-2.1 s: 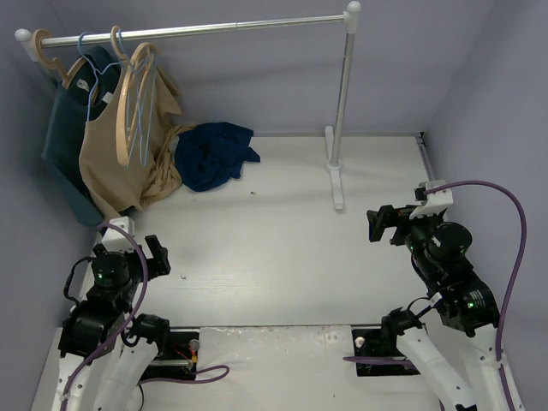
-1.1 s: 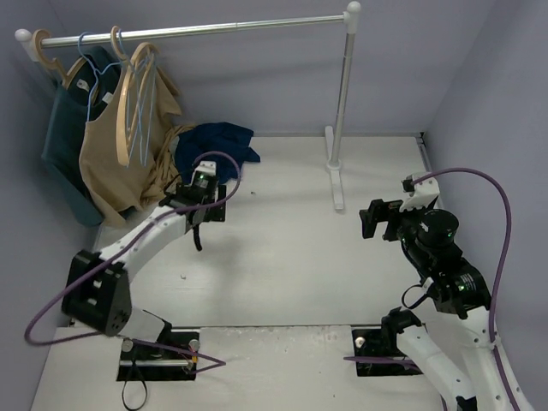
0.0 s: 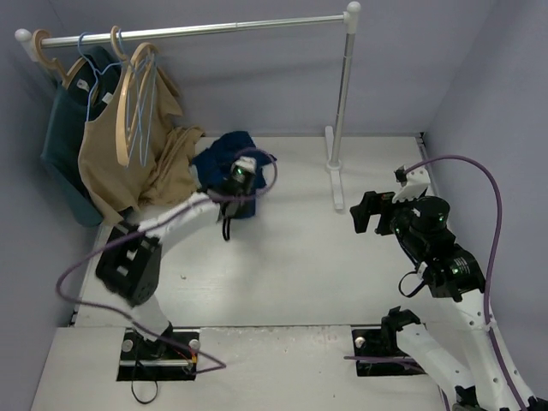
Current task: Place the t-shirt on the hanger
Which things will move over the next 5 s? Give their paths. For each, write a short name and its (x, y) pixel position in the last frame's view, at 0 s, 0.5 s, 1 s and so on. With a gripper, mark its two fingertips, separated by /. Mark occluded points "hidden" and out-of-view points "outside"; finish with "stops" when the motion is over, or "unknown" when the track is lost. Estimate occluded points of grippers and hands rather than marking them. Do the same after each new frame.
navy blue t-shirt: (229, 171) (282, 261) (283, 262) (283, 262) (283, 262) (282, 261) (281, 255) (280, 222) (287, 226) (287, 226) (287, 213)
tan t-shirt: (174, 168) (181, 177) stops
left gripper: (239, 188)/(242, 189) (237, 265)/(249, 266) (227, 228)/(248, 228) (240, 218)/(258, 220) (251, 231)/(270, 235) (265, 270)/(278, 276) (265, 286)/(269, 288) (212, 207)/(218, 206) (221, 218)/(241, 215) (245, 239)/(258, 239) (247, 211)/(251, 211)
right gripper: (358, 231)/(379, 233) (343, 218)/(362, 220) (318, 236)/(336, 238) (311, 250)/(328, 251) (313, 253)/(329, 254) (318, 253)/(329, 254) (324, 247)/(329, 247) (333, 207)/(338, 208) (322, 231)/(336, 232) (323, 227)/(335, 228) (334, 206)/(338, 206)

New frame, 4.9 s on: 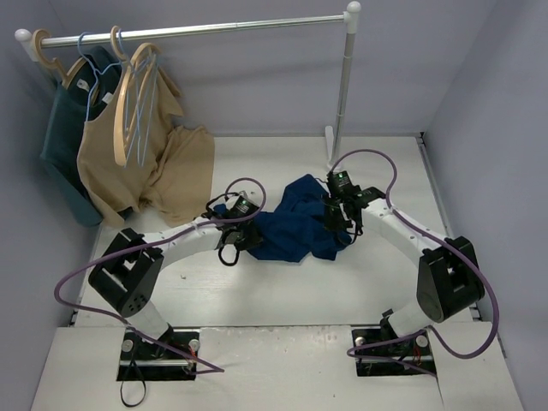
navy blue t-shirt: (287, 225) (286, 181) (276, 161) (270, 208) (275, 228) (277, 237) stops
left gripper: (253, 236)/(256, 236) (234, 147)/(238, 147) (191, 131)/(196, 131) (205, 162)/(213, 162) (207, 157)/(224, 155) (173, 126)/(197, 124) (160, 92)/(179, 90) (151, 91)/(169, 88) (151, 93)/(166, 90) (151, 93)/(165, 91) (154, 96)/(161, 95)
right gripper: (330, 228)/(335, 228) (341, 150)/(346, 151) (369, 111)/(373, 113) (342, 153)/(349, 155) (323, 171)/(338, 173) (315, 183)/(335, 183) (321, 195)/(341, 196) (322, 202)/(342, 202) stops

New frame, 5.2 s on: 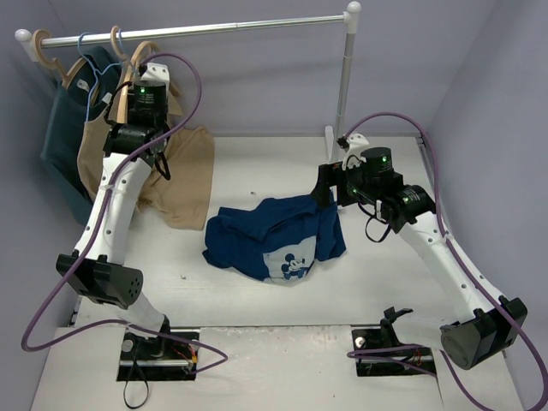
light blue wire hanger: (145, 98) (150, 97) (145, 89) (155, 98) (203, 158) (244, 216) (240, 225) (235, 229) (235, 230) (242, 234) (250, 234)
left gripper: (155, 97)/(159, 97) (156, 98)/(159, 98) (152, 96)/(155, 96) (155, 116)/(159, 116) (185, 178)/(188, 179) (215, 234)/(219, 235) (211, 243)/(214, 245) (207, 247)/(211, 248) (207, 247)/(210, 249) (214, 246)/(218, 248) (224, 244)/(228, 246)
right gripper: (320, 205)/(342, 205) (320, 205)/(341, 205) (319, 205)/(340, 205) (320, 206)/(340, 206) (322, 210)/(342, 210) (323, 217)/(341, 219) (316, 219)/(334, 220) (312, 216)/(328, 218) (312, 210)/(324, 212) (317, 209)/(321, 210) (316, 209)/(321, 209)

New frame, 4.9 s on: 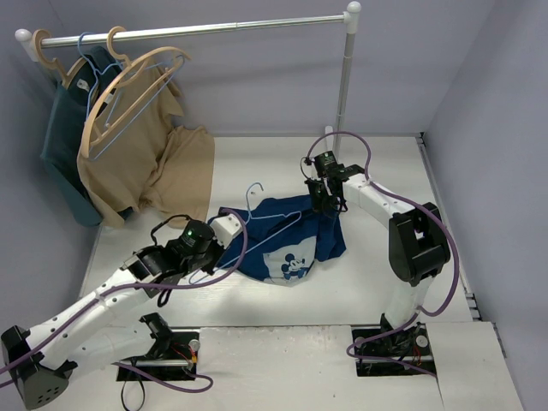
navy blue t-shirt: (277, 237) (277, 237) (280, 236) (285, 227) (285, 221) (286, 229) stops
light blue wire hanger: (247, 236) (258, 226) (271, 221) (284, 209) (286, 204) (291, 215) stops
left gripper: (222, 246)/(225, 247) (234, 239)/(237, 241) (241, 240)/(245, 241) (248, 235)/(250, 238) (260, 225)/(262, 228) (267, 232)/(269, 235) stops
right gripper: (318, 211)/(322, 211) (312, 204)/(316, 204) (307, 195)/(311, 195) (307, 181)/(311, 181) (305, 182)/(309, 182) (293, 208)/(300, 209) (290, 216)/(308, 214) (321, 221)/(339, 216) (335, 212)/(349, 217) (329, 195)/(344, 206) (320, 194)/(334, 205)

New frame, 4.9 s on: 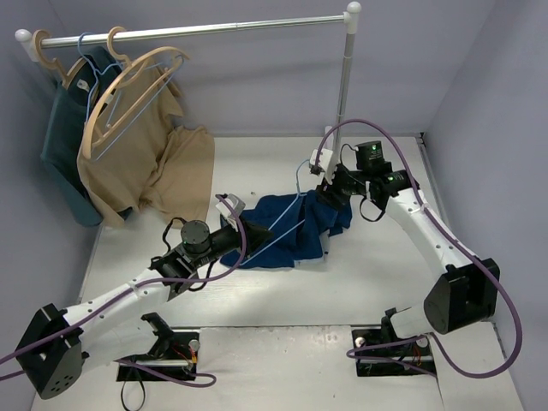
navy blue t-shirt: (287, 229) (288, 229) (297, 226) (304, 224) (302, 223) (302, 222) (302, 222) (302, 222) (302, 223) (298, 219) (294, 214)
light blue wire hanger: (295, 214) (295, 213) (304, 192) (308, 179) (304, 177) (304, 173) (304, 173) (304, 174) (306, 177) (308, 182) (309, 182)
left gripper: (271, 232)/(272, 235) (271, 227)/(272, 230) (233, 199)/(247, 197) (214, 181)/(235, 177) (265, 206)/(284, 204) (289, 204)/(307, 203) (296, 203)/(311, 205) (295, 204)/(298, 205) (261, 197)/(265, 198) (227, 180)/(230, 180) (223, 170)/(226, 170)
right gripper: (319, 194)/(335, 206) (324, 195)/(328, 199) (336, 194)/(339, 197) (339, 191)/(342, 194) (331, 189)/(333, 193) (330, 186)/(332, 189) (330, 186)/(332, 189) (330, 186)/(332, 189) (330, 189)/(333, 192) stops

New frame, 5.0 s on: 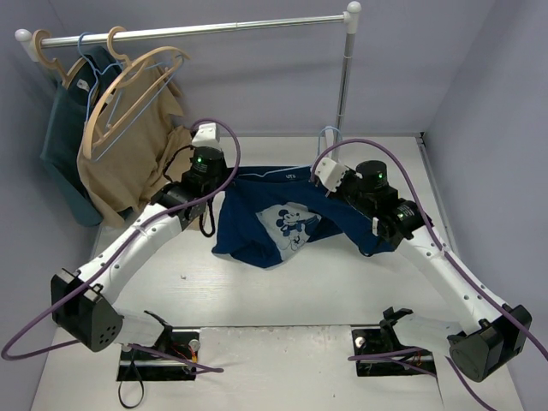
navy blue t-shirt: (294, 213) (291, 195) (289, 200) (284, 203) (283, 201) (285, 205) (282, 208) (280, 210) stops
light blue wire hanger: (309, 182) (300, 145) (294, 166) (289, 172) (284, 168) (279, 171) (277, 177) (276, 182) (274, 186) stops
left gripper: (223, 170)/(226, 170) (236, 144)/(239, 144) (236, 152)/(240, 152) (255, 162)/(258, 162) (277, 158)/(281, 160) (231, 143)/(249, 146) (213, 165)/(227, 148) (210, 180)/(224, 155) (218, 185)/(229, 166) (228, 187)/(235, 175) (234, 186)/(238, 181)
right gripper: (330, 193)/(333, 196) (321, 160)/(324, 163) (320, 184)/(323, 187) (316, 193)/(319, 197) (313, 192)/(316, 196) (313, 194)/(316, 197) (314, 198)/(317, 201) (314, 201)/(316, 204) (311, 201)/(314, 204) (309, 200)/(312, 203) (307, 199)/(310, 202)

